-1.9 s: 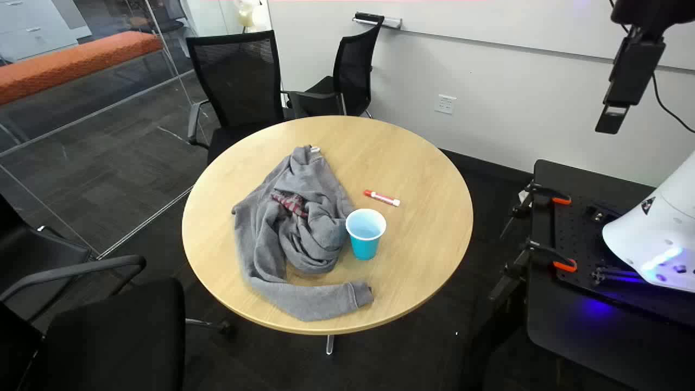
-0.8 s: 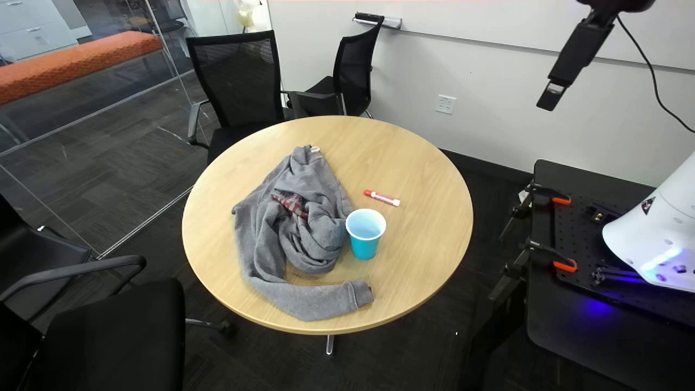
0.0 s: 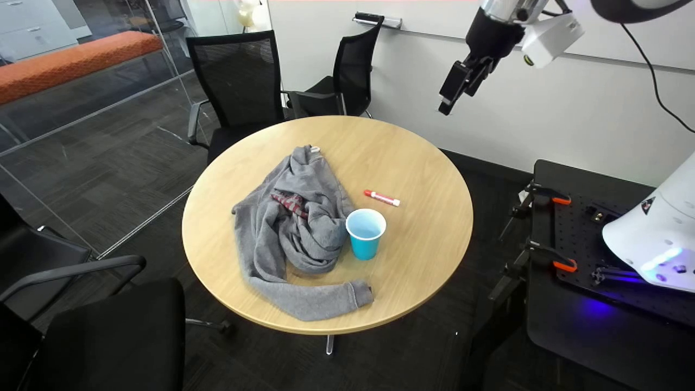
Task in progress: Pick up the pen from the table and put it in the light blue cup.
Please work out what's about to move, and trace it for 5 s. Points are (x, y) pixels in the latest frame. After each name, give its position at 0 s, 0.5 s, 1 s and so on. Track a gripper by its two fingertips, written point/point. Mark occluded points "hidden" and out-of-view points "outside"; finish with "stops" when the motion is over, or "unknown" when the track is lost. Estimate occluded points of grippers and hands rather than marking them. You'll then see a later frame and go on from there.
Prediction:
red and white marker pen: (381, 198) (381, 198) (381, 198) (381, 198) (381, 198) (381, 198) (381, 198) (381, 198) (381, 198) (384, 192) (387, 185)
gripper: (466, 93)/(444, 111) (441, 117)/(420, 134) (423, 137)/(403, 155) (415, 149)/(395, 167) (412, 149)/(393, 166) (400, 157)/(386, 176) (394, 172)/(383, 192) (391, 182)/(379, 201) (384, 192)/(377, 203) (379, 195)/(377, 198) (385, 185)/(382, 188)

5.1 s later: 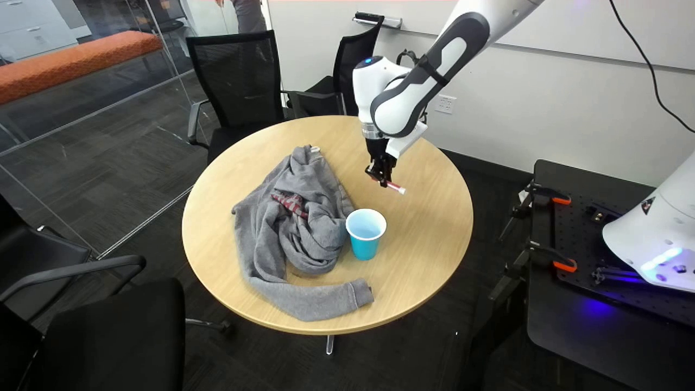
red and white marker pen: (388, 184) (403, 159) (416, 151) (424, 151) (420, 152) (402, 155) (385, 158) (365, 163) (352, 173) stops
gripper: (387, 182)/(384, 185) (404, 156)/(400, 160) (414, 144)/(411, 148) (420, 151)/(419, 155) (419, 151)/(420, 155) (405, 152)/(406, 155) (382, 157)/(385, 160) (361, 162)/(366, 165) (349, 172)/(354, 175) stops

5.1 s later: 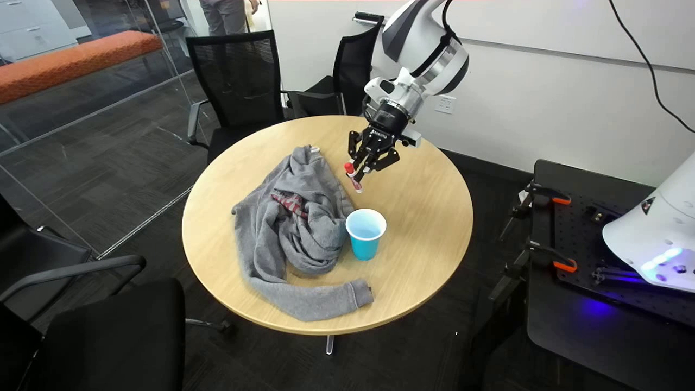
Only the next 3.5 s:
red and white marker pen: (354, 178) (360, 194) (359, 209) (356, 218) (358, 227) (359, 238) stops
gripper: (350, 177)/(356, 181) (356, 194)/(363, 197) (355, 209)/(361, 212) (351, 217)/(358, 220) (353, 223)/(361, 227) (344, 216)/(368, 228) (339, 204)/(369, 220) (335, 176)/(368, 195)

